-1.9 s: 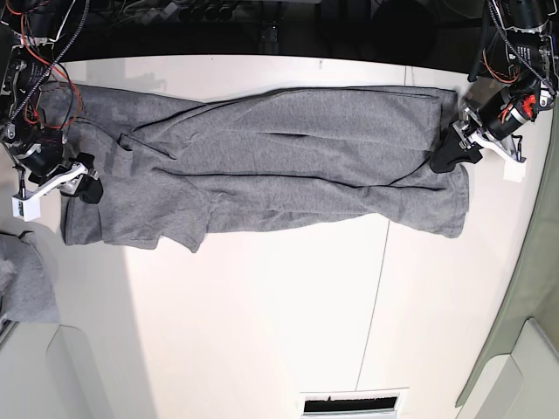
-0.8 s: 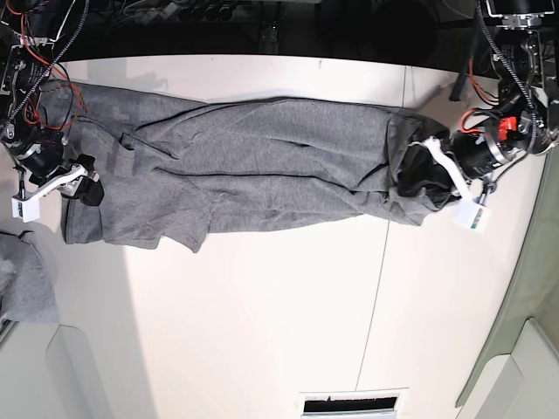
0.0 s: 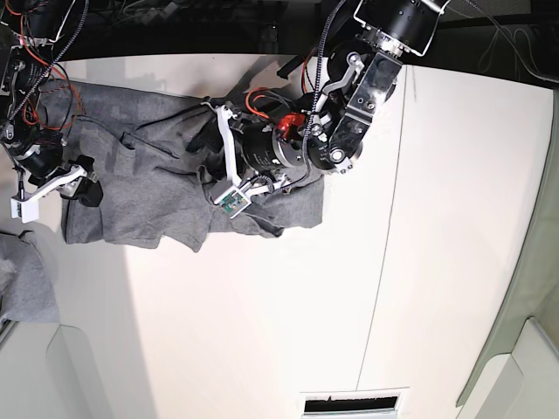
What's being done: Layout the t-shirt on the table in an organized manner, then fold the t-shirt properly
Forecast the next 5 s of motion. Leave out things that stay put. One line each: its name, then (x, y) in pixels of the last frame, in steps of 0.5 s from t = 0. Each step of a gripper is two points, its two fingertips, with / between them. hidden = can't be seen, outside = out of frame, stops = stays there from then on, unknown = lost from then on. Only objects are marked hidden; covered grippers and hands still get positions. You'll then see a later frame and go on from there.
grey t-shirt: (185, 164) (185, 164) (185, 164) (186, 165) (187, 165) (190, 165) (196, 168) (199, 168) (202, 168) (207, 168) (222, 173)
robot's left gripper: (203, 170)/(181, 146) (152, 156)/(134, 127) (171, 182)/(150, 156) (305, 214)/(280, 199) (256, 231)/(254, 230) (198, 223)/(196, 222) (227, 225)/(225, 224) (266, 125)/(264, 124) (245, 172)/(243, 170) (305, 185)/(304, 184) (336, 150)/(334, 150)
robot's right gripper: (99, 208)/(82, 203) (42, 223)/(21, 211) (79, 185)/(58, 176) (96, 182)/(87, 178) (94, 180)/(92, 179) (103, 179)/(101, 178) (113, 180)/(111, 179) (112, 181)/(110, 180) (111, 184)/(110, 184) (111, 184)/(109, 184) (120, 229)/(118, 229)

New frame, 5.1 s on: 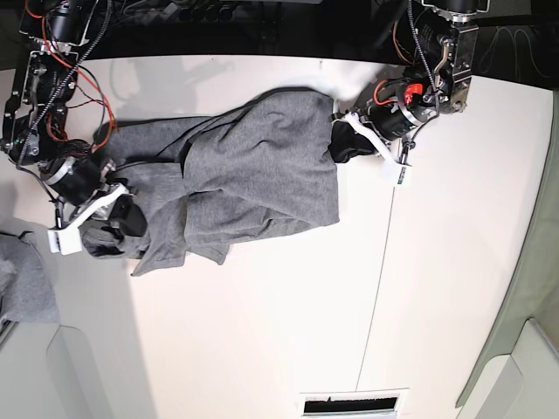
grey t-shirt: (225, 175) (247, 176) (268, 177) (268, 176) (271, 176) (269, 174) (269, 165) (269, 162) (273, 165) (283, 171) (284, 175)
robot's left gripper: (320, 146)/(319, 145) (293, 141)/(291, 140) (294, 140)/(293, 139) (293, 138)/(292, 138) (293, 139)/(292, 138) (299, 147)/(298, 147) (359, 163)/(358, 163) (271, 172)/(270, 171) (262, 109)/(261, 108) (313, 183)/(312, 182) (341, 196)/(340, 195)
robot's right gripper: (141, 237)/(139, 237) (315, 171)/(297, 185) (376, 159)/(350, 192) (249, 232)/(216, 250) (261, 162)/(234, 181) (348, 144)/(320, 173) (301, 219)/(301, 220) (251, 292)/(251, 292) (273, 248)/(273, 248) (260, 180)/(259, 180) (220, 192)/(219, 192)

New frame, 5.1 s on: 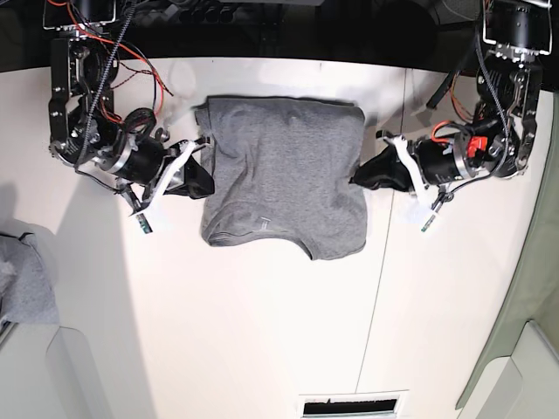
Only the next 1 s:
robot's left gripper: (352, 179)/(351, 178) (405, 53)/(403, 52) outside
robot's right gripper: (212, 194)/(211, 194) (189, 51)/(188, 52) outside

